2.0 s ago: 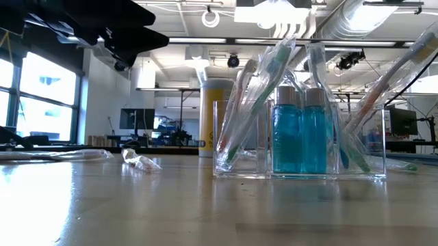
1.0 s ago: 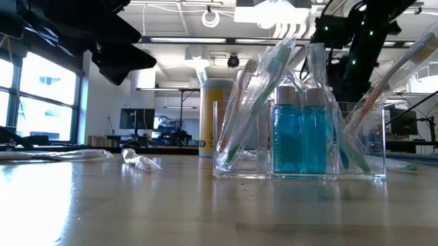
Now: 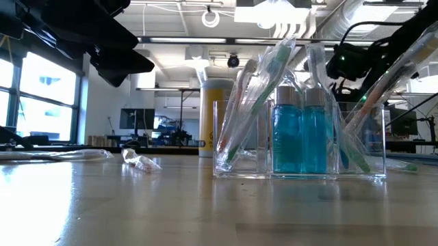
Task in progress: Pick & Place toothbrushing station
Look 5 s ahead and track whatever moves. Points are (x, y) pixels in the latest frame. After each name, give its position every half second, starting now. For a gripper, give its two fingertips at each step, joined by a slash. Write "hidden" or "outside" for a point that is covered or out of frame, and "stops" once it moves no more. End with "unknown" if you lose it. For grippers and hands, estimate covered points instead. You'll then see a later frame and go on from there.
wrapped blue toothbrush: (366, 156) (364, 145) (356, 120) (333, 42) (314, 11) (299, 11) (288, 9) (283, 6) (261, 13) (231, 48) (228, 82)
robot's left gripper: (153, 68)/(139, 47) (154, 68)/(140, 47) (154, 68)/(140, 48) (173, 27)/(160, 5) (191, 1)/outside outside outside outside outside (239, 33)/(239, 32) (243, 88)/(243, 87)
robot's right gripper: (328, 151)/(334, 151) (333, 164)/(335, 164) (320, 142)/(321, 142) (306, 37)/(306, 38) outside outside outside outside/(265, 7) (286, 1)/(292, 14) stops

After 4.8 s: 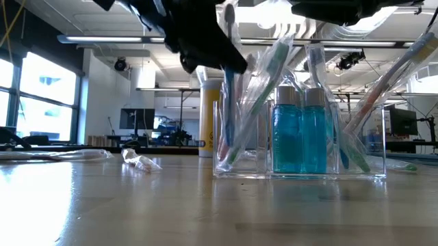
wrapped blue toothbrush: (229, 77) (226, 89) (224, 98) (223, 104) stops
wrapped dark purple toothbrush: (49, 156) (49, 156) (49, 156) (49, 156) (49, 156) (49, 156) (49, 156) (49, 156) (51, 156) (53, 141) (99, 67)
robot's left gripper: (244, 69)/(245, 69) (239, 93)/(239, 91) (237, 96)/(239, 88) (210, 77)/(208, 70) (103, 103)/(97, 107) (59, 147)/(57, 152) (66, 146)/(65, 153) (68, 152)/(67, 159) (57, 164)/(56, 168) (58, 149)/(58, 149) (130, 71)/(130, 71)
robot's right gripper: outside/(292, 11) outside/(292, 12) (289, 1)/(292, 13) (289, 2)/(292, 14) (289, 2)/(292, 14) outside/(291, 12) outside/(291, 12) outside/(291, 12) outside/(291, 12) outside/(291, 12) outside

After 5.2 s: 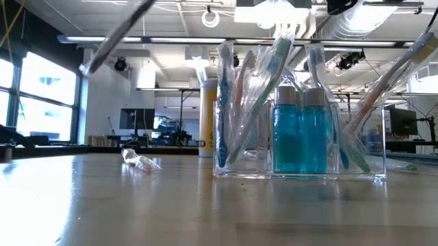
wrapped blue toothbrush: (223, 106) (223, 106) (223, 106) (223, 106) (223, 106) (223, 106) (223, 106) (223, 106) (238, 97) (258, 87) (256, 90)
wrapped dark purple toothbrush: (129, 22) (188, 14) (253, 14) (263, 18) (273, 22) (283, 26) (279, 35) (281, 40) (299, 31) (329, 17) (354, 17)
clear organizer with toiletries: (299, 140) (299, 140) (299, 140) (299, 140) (299, 140) (299, 140) (299, 140) (299, 140) (305, 139) (313, 137) (312, 137)
robot's left gripper: outside outside outside outside outside outside outside outside outside (272, 32)/(278, 16) outside

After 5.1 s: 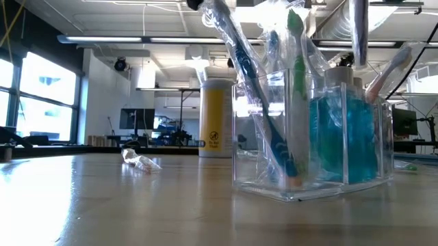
wrapped dark purple toothbrush: (359, 17) (339, 55) (356, 76) (358, 85) (361, 83) (358, 87) (357, 91) stops
robot's left gripper: outside (207, 3)/outside (169, 30)/(167, 18) (166, 26)/(164, 16) (168, 26)/(167, 17) (162, 34)/(159, 32) (168, 57)/(167, 56) (177, 86)/(175, 85) (185, 89)/(182, 86) (185, 89)/(182, 87) (188, 87)/(187, 85)
robot's right gripper: outside outside/(301, 1) (318, 34)/(318, 35) (318, 48)/(320, 54) (322, 2)/(323, 21) outside/(328, 6) (352, 74)/(359, 76) (352, 115)/(358, 116) (342, 146)/(346, 144) (345, 170)/(347, 166) (351, 156)/(351, 155)

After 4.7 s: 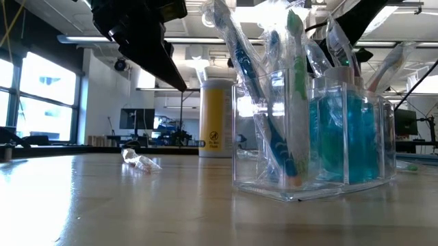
wrapped orange and white toothbrush: hidden (366, 142) (349, 106) (333, 47) (324, 11) hidden hidden hidden hidden hidden (285, 3)
robot's left gripper: (185, 89)/(182, 86) (193, 83)/(191, 80) (202, 75)/(202, 72) (210, 68)/(211, 64) (212, 66)/(213, 61) (235, 26)/(235, 16) outside outside outside outside outside
robot's right gripper: (348, 169)/(349, 167) (354, 142)/(354, 142) (344, 94)/(345, 95) (328, 42)/(328, 43) outside outside outside outside outside outside outside

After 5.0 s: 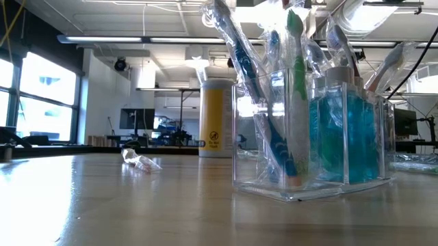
wrapped blue toothbrush: (256, 90) (256, 90) (256, 90) (256, 90) (256, 90) (256, 90) (251, 94) stops
wrapped orange and white toothbrush: (285, 3) hidden hidden hidden (311, 3) (305, 17) (286, 47) (278, 67) (287, 73) (302, 80) (310, 83)
robot's left gripper: outside outside outside outside outside outside (280, 7)/(281, 6) outside (300, 12)/outside (293, 16)/outside outside

